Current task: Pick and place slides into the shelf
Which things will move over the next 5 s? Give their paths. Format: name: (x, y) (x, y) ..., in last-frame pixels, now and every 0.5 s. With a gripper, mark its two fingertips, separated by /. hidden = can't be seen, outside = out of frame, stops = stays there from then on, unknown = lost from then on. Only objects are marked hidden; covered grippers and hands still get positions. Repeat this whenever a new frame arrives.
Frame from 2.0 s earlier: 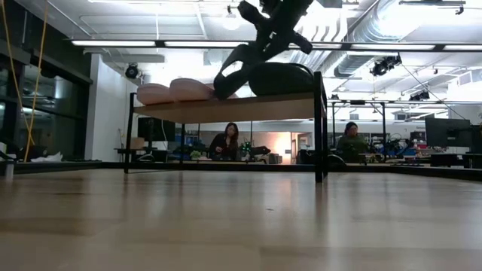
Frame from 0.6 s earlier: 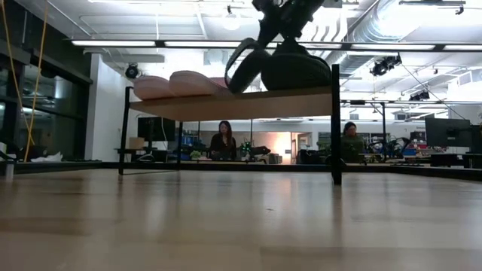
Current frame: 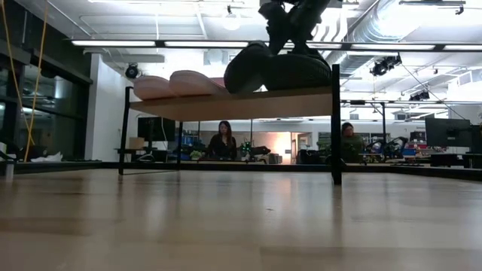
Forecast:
black slide sandal: (249, 69) (264, 67) (249, 78) stops
wooden shelf with black legs: (238, 109) (249, 108) stops
black slide sandal: (297, 72) (311, 72) stops
robot's left gripper: outside outside outside outside outside outside outside outside outside (145, 20)/(142, 10) (141, 46)/(138, 36)
robot's right gripper: (266, 65)/(277, 76) (284, 76)/(295, 84) (292, 66)/(304, 74) (273, 47)/(283, 60) outside/(259, 10) outside outside outside outside outside outside/(379, 15)

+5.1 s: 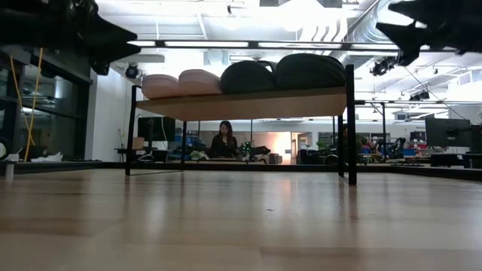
robot's left gripper: (141, 49)/(137, 39) (140, 70)/(134, 60) (136, 81)/(130, 72) (132, 83)/(130, 80) (131, 82)/(131, 81) (131, 82)/(131, 82) (132, 83)/(130, 81) (134, 85)/(129, 80) (134, 85)/(128, 79) (134, 85)/(128, 79) (131, 82)/(131, 82)
robot's right gripper: (387, 7)/(375, 24) (381, 27)/(370, 43) (377, 51)/(367, 65) (373, 58)/(366, 69) (370, 63)/(370, 64) (370, 63)/(370, 64) (370, 64)/(370, 64) (371, 62)/(370, 64) (373, 60)/(369, 66) (371, 70)/(369, 72) (370, 71)/(370, 71)

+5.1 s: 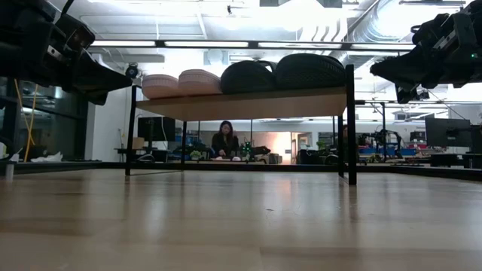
robot's right gripper: (370, 71)/(370, 71) (370, 70)/(370, 70) (370, 70)/(370, 70) (371, 69)/(371, 69) (372, 64)/(372, 64) (372, 63)/(372, 63) (373, 64)/(372, 65) (376, 58)/(367, 73) (373, 62)/(366, 76) (378, 61)/(368, 74) (379, 59)/(370, 70)

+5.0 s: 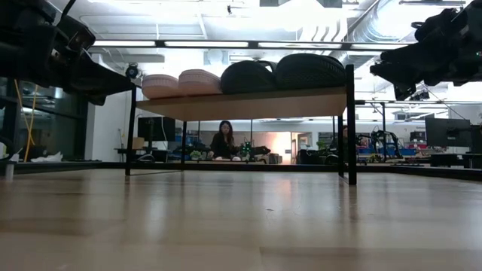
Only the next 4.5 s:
robot's right gripper: (379, 59)/(370, 70) (375, 65)/(375, 66) (376, 67)/(375, 68) (374, 70)/(373, 71) stops

